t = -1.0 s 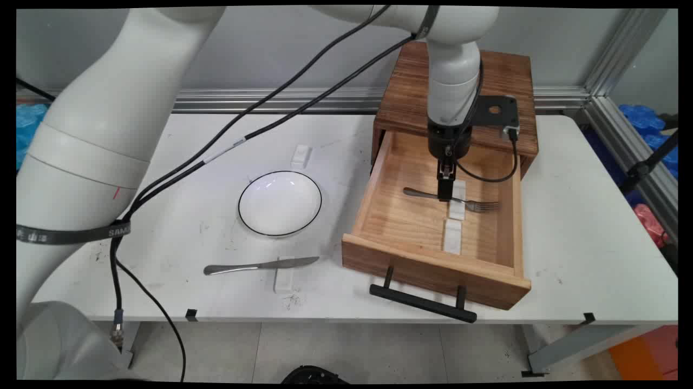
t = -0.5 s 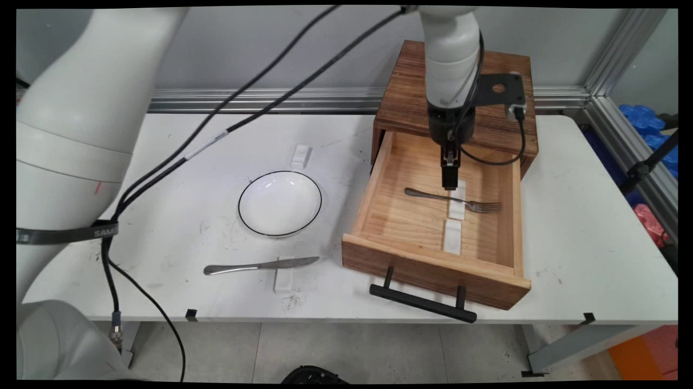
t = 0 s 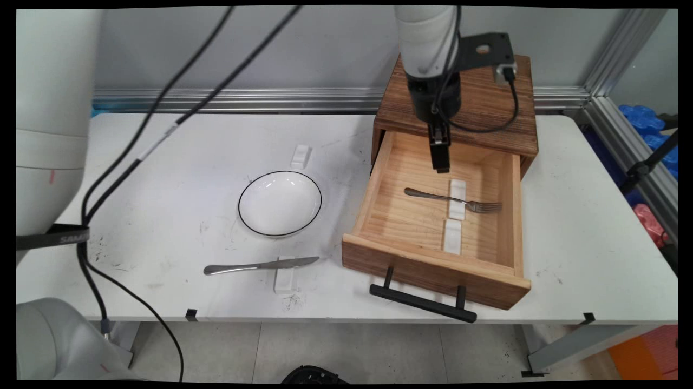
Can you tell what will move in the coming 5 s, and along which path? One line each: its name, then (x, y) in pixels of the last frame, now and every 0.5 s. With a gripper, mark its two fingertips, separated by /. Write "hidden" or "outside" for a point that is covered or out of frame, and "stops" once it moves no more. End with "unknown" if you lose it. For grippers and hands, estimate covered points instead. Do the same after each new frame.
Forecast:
robot gripper: (443, 172)/(443, 156) (417, 165)/(419, 145) (373, 178)/(377, 151) (325, 196)/(331, 161) (277, 214)/(285, 171) (259, 237)/(269, 193) (246, 258)/(257, 213) (239, 273)/(249, 229) (241, 282)/(250, 239) (247, 285)/(254, 242) (251, 275)/(254, 255)

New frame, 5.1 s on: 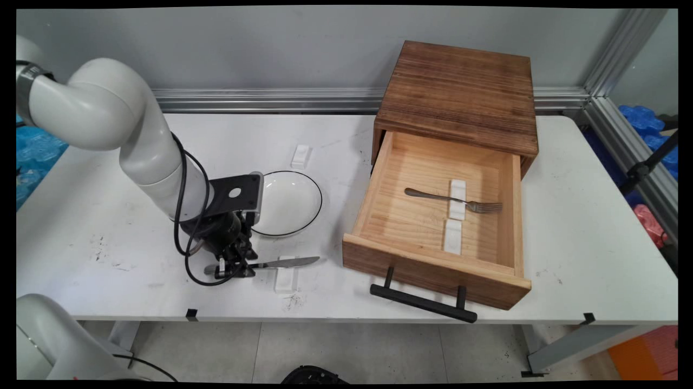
silver table knife: (262, 265) (261, 262) (257, 260) (246, 253) (242, 233) (275, 200) (341, 174) (397, 172) (437, 187) (447, 208) (441, 222)
robot gripper: (251, 273)/(254, 257) (252, 268)/(254, 260) (247, 264)/(248, 259) (235, 257)/(236, 251) (230, 238)/(232, 232) (260, 206)/(263, 200) (324, 181)/(325, 174) (380, 179)/(381, 172) (420, 193)/(420, 185) (431, 212)/(432, 205) (427, 225)/(428, 217)

